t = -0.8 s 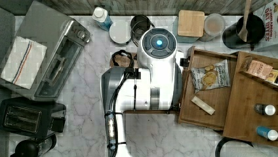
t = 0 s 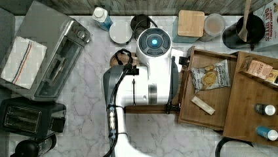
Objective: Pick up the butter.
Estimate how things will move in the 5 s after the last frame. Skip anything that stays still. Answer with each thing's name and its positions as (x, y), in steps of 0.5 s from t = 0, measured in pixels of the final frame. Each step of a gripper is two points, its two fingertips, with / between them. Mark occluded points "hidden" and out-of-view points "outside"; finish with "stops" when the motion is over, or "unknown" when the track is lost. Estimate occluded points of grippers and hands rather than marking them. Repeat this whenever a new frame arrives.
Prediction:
gripper: (153, 70)/(151, 66) (161, 75)/(159, 72) (192, 73)/(192, 69) (215, 91)/(222, 78) (222, 86)/(234, 69) (207, 106)/(218, 90) (201, 113)/(211, 98) (199, 114)/(209, 100) (203, 109)/(209, 99) (202, 109)/(206, 104) (209, 100)/(211, 97)

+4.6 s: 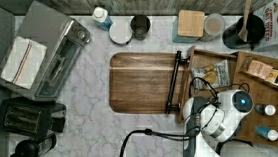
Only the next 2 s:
gripper: (203, 108)/(206, 103) (208, 101)/(210, 98) (210, 96)/(212, 93) (208, 85)/(210, 82) (180, 71)/(183, 67)

